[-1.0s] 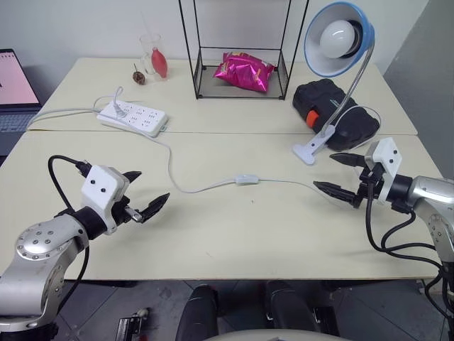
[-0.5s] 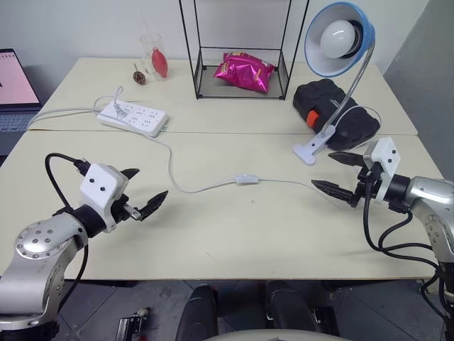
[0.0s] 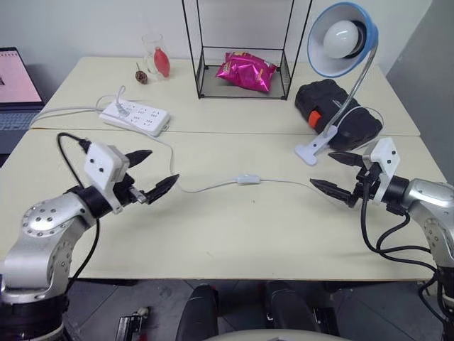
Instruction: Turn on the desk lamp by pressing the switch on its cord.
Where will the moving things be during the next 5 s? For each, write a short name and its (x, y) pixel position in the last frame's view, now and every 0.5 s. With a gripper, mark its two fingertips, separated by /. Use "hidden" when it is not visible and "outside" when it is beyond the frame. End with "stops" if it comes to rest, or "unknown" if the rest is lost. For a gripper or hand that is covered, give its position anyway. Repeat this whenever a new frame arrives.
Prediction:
white inline cord switch: (248, 180) (248, 180) (248, 180) (250, 180) (253, 180) (259, 168) (256, 167) (255, 168) (255, 165) stops
left gripper: (152, 151)/(179, 174) (214, 156)/(229, 173) (236, 169)/(248, 184) (243, 174)/(251, 185) (245, 176)/(252, 185) (253, 166)/(258, 176) (250, 164)/(256, 175) (249, 164)/(255, 175) (249, 162)/(255, 173) stops
right gripper: (328, 154)/(309, 180) (312, 162)/(291, 187) (304, 173)/(282, 200) (302, 173)/(281, 201) (302, 173)/(281, 202) (287, 195)/(266, 207) (258, 161)/(259, 172) (253, 161)/(255, 170) (253, 156)/(256, 167) (252, 151)/(256, 165) (252, 156)/(255, 164)

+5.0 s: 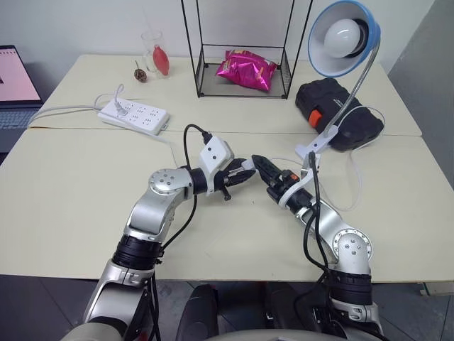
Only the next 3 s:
white inline cord switch: (255, 163) (255, 161) (257, 160) (249, 178) (249, 181) stops
left gripper: (250, 161)/(256, 170) (250, 160)/(256, 169) (250, 158)/(257, 168) (243, 175)/(249, 185) (244, 176)/(249, 190) (224, 165)/(235, 188) (197, 155)/(213, 180)
right gripper: (252, 156)/(255, 164) (250, 159)/(254, 163) (252, 159)/(255, 163) (285, 183)/(265, 201) (292, 176)/(276, 205) (303, 169)/(289, 201) (312, 161)/(297, 194)

